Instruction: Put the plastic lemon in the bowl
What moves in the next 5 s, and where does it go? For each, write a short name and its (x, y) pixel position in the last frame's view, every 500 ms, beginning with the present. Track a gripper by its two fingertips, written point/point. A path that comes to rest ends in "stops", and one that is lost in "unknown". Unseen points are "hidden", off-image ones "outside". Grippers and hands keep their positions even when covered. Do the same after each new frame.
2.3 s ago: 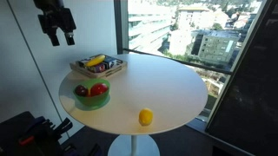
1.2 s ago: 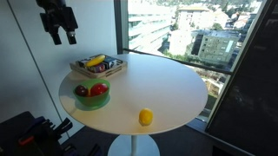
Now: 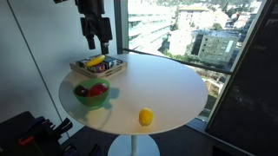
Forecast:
gripper: (105, 55)/(93, 50) (114, 64)/(103, 58) (126, 74)/(114, 67) (127, 76)/(115, 69) (126, 80)/(114, 72) (130, 91)/(118, 81) (141, 102)/(129, 90) (148, 110)/(136, 98) (151, 116)/(139, 103) (152, 118)/(141, 104) (152, 119)/(142, 105)

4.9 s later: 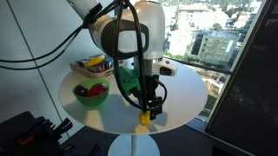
yellow plastic lemon: (146, 117) (146, 117) (146, 117) (146, 114) (144, 106) (138, 93) (126, 81) (112, 74) (99, 73) (91, 75) (89, 74)
gripper: (152, 119)/(142, 104) (152, 121)/(142, 107) (150, 122)/(143, 112) (149, 121)/(142, 111) (149, 112)/(141, 103) (144, 96)/(136, 89) (132, 84)/(123, 79) (118, 74)/(107, 71) (106, 75)/(95, 72) (97, 77)/(86, 75) (95, 75)/(84, 73)

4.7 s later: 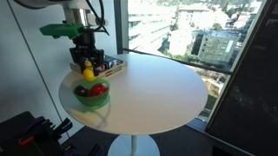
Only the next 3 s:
yellow plastic lemon: (89, 75) (89, 73) (88, 75) (86, 84) (85, 91) stops
gripper: (96, 76)/(85, 74) (95, 75)/(84, 73) (94, 76)/(84, 74) (95, 74)/(79, 71) (91, 76)/(76, 72) (83, 80)/(73, 75) (82, 79)/(72, 74)

